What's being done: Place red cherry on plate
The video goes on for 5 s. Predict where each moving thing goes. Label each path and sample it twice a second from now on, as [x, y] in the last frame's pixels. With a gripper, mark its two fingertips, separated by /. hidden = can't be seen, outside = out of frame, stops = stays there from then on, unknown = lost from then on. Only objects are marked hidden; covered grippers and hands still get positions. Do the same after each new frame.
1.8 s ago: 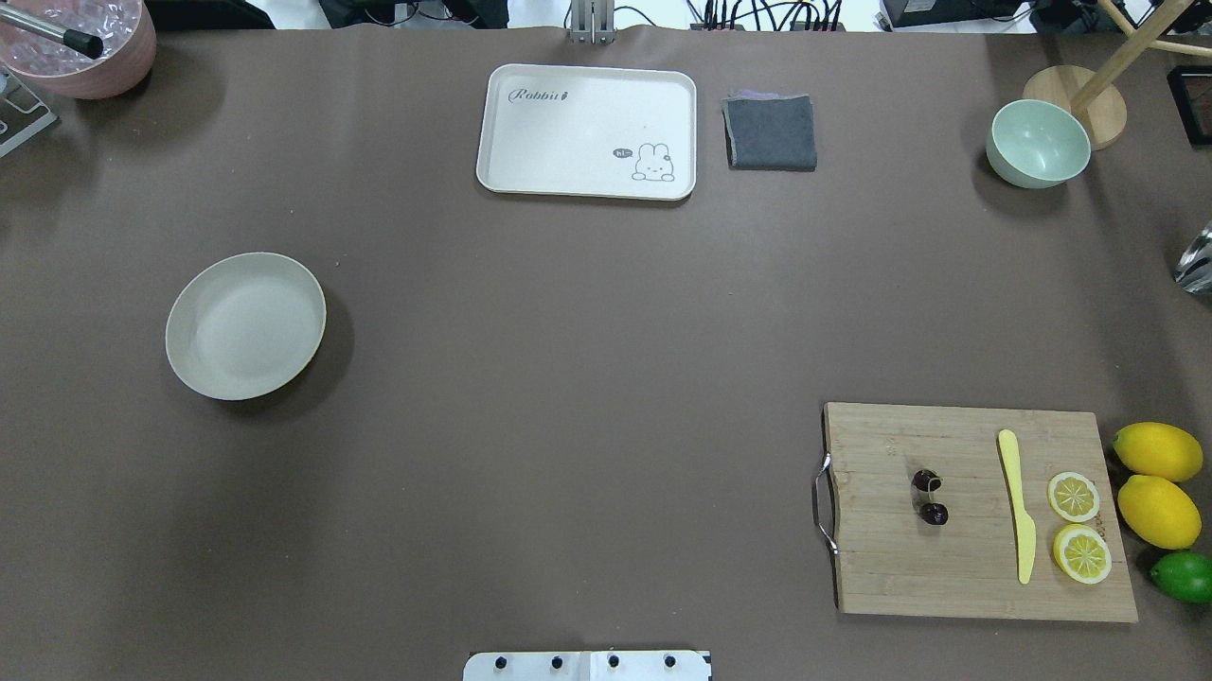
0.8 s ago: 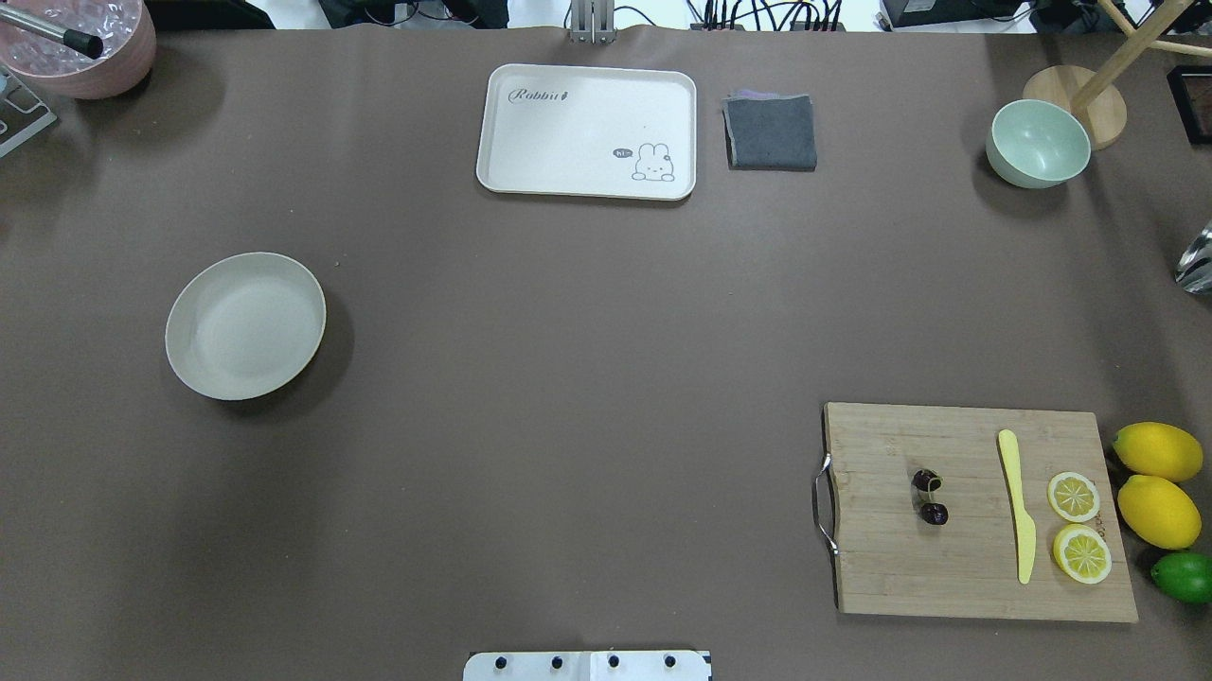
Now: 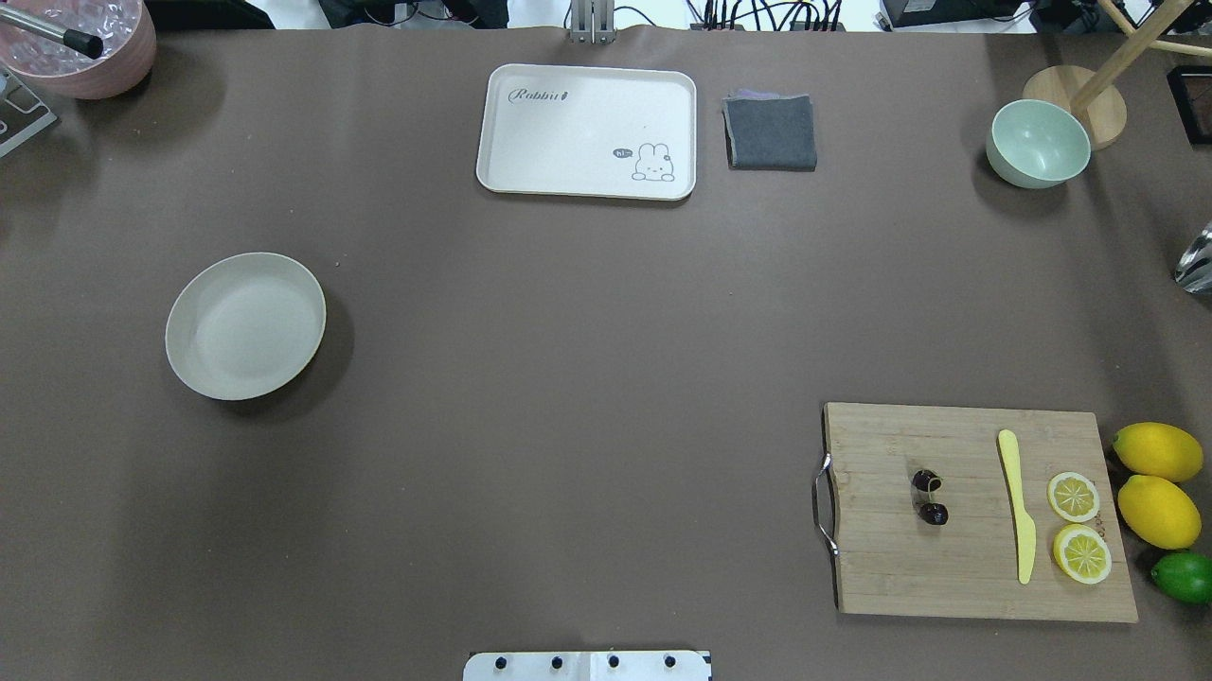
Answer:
round cream plate: [246, 325] [246, 325] [246, 325] [246, 325] [247, 326] [254, 327] [249, 309] [223, 242] [319, 270] [457, 332] [570, 383]
robot's left gripper: outside outside [63, 253]/[126, 251] [159, 308]/[215, 306] [176, 324]/[223, 324] [189, 326]/[213, 326] [187, 309]/[189, 309] [140, 244]/[142, 244] [213, 209]/[216, 208] [402, 318]/[406, 317] [500, 398]/[504, 397]

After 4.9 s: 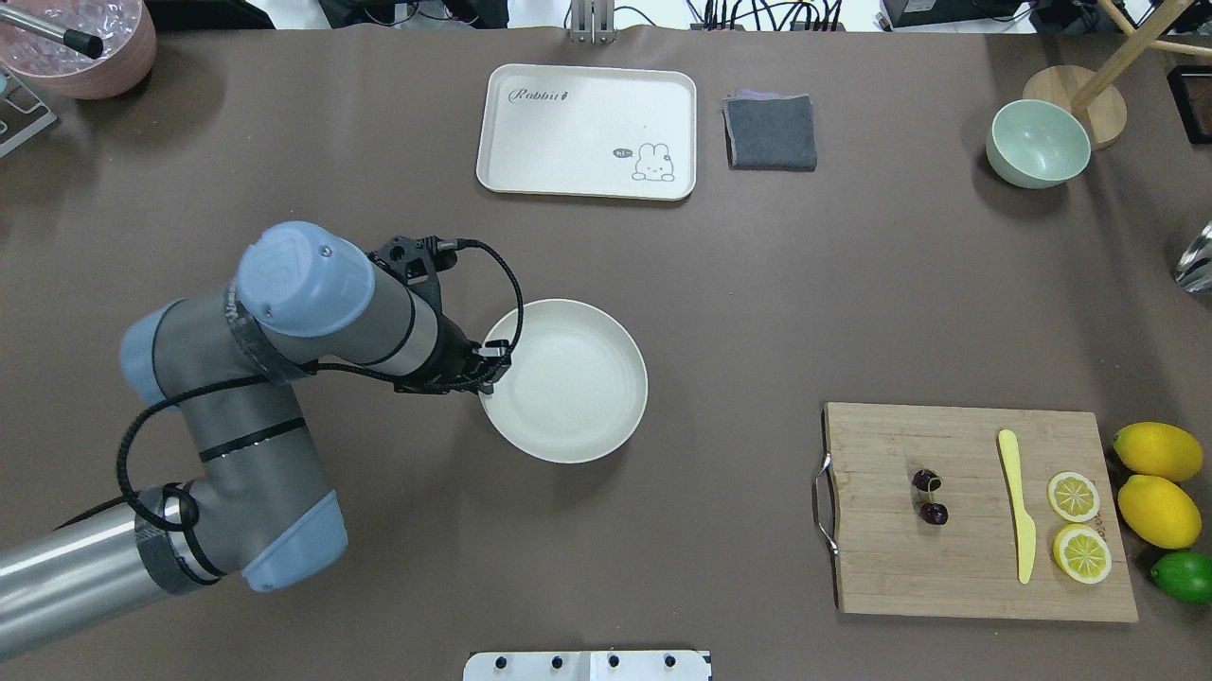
round cream plate: [562, 380] [595, 394] [617, 403] stops
robot's left gripper: [482, 383]/[485, 382] [538, 413]/[542, 412] [516, 397]/[552, 390] [382, 320]/[449, 311] [133, 208]/[203, 209] outside outside stops
robot's right gripper: outside outside outside outside outside outside outside outside outside outside [1116, 240]/[1184, 246]

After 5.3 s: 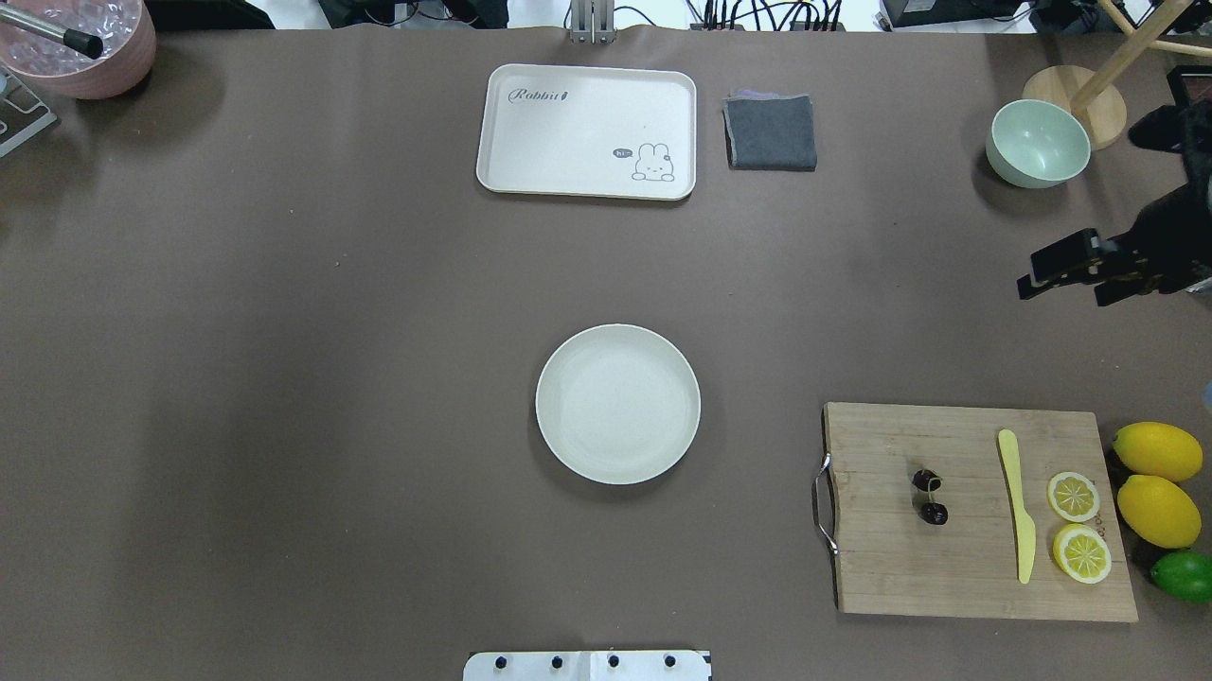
pair of dark red cherries: [930, 498] [930, 498] [930, 498] [930, 498] [930, 496] [934, 479] [896, 418] [837, 354] [729, 379] [644, 437] hidden
robot's right gripper: [1002, 305]/[1075, 311] [906, 388]/[979, 392] [891, 449]/[963, 447] [895, 482]/[968, 477] [894, 492]/[949, 488] [912, 473]/[931, 472] [903, 428]/[922, 429] [821, 346]/[840, 348] [695, 347]/[716, 349] [630, 425]/[648, 426] [614, 423]/[645, 424]

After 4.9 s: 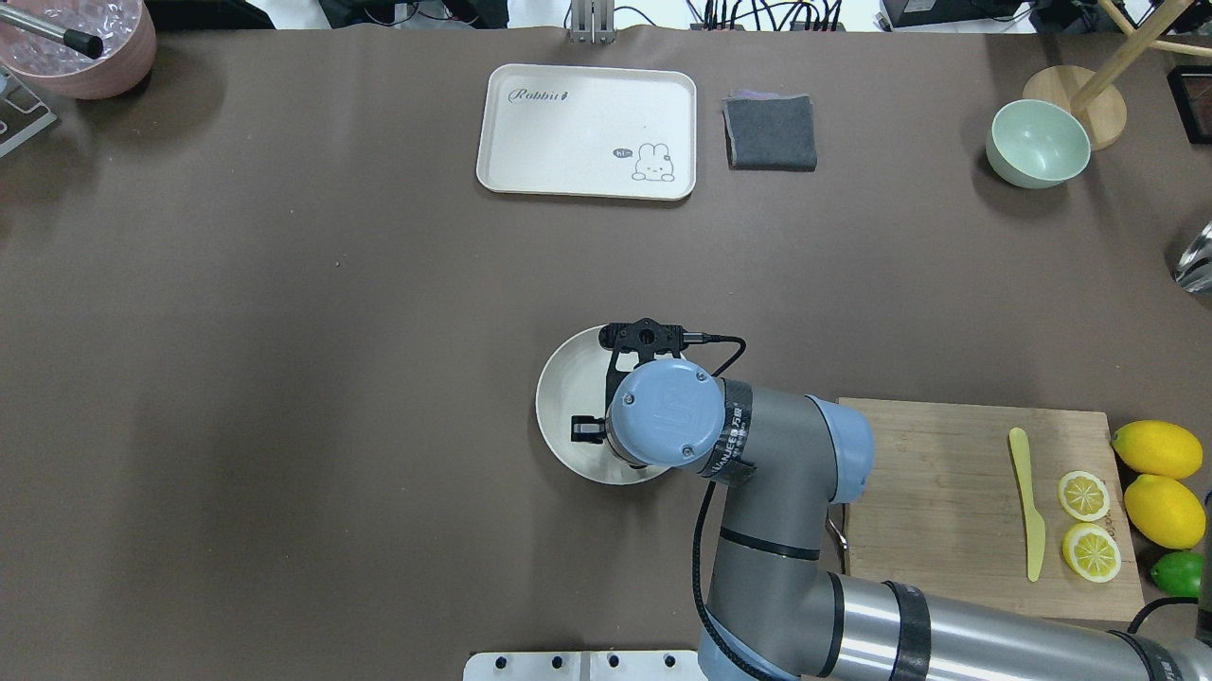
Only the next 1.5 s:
robot's right gripper: [619, 431]/[640, 431] [624, 362]/[689, 369] [791, 263]/[871, 263] [1081, 220]/[1169, 212]

